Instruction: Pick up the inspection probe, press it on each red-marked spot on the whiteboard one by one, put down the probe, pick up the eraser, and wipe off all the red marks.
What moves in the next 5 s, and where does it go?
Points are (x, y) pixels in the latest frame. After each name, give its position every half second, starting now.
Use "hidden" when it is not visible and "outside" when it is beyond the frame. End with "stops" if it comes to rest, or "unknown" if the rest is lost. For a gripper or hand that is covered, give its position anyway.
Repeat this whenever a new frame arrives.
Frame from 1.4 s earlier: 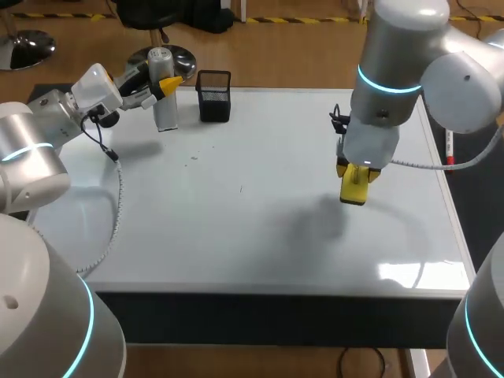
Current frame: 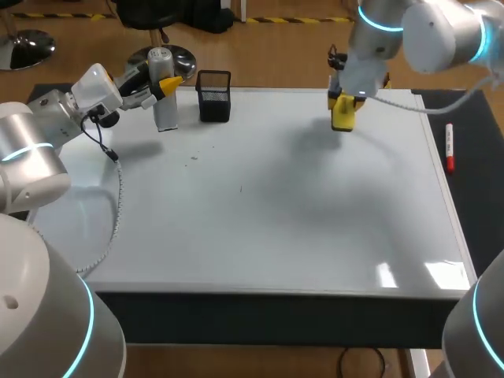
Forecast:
yellow whiteboard eraser: (344, 112) (316, 102) (292, 94) (283, 98) (277, 101) stops
robot's right gripper: (344, 107) (312, 94) (288, 90) (277, 96) (278, 99) (282, 95) (303, 79) (334, 58) (370, 45) (386, 40) (387, 41)

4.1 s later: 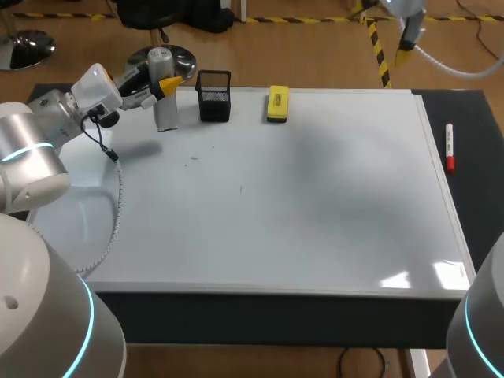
grey cylindrical inspection probe: (164, 89) (164, 89) (164, 89) (173, 72) (185, 50) (197, 35) (209, 45) (213, 54) (214, 64) (215, 69) (216, 74)
robot's left gripper: (168, 69) (168, 69) (168, 69) (175, 48) (183, 17) (205, 16) (216, 24) (221, 34) (220, 43) (221, 49) (222, 55)
robot's right gripper: (375, 42) (386, 41) stops

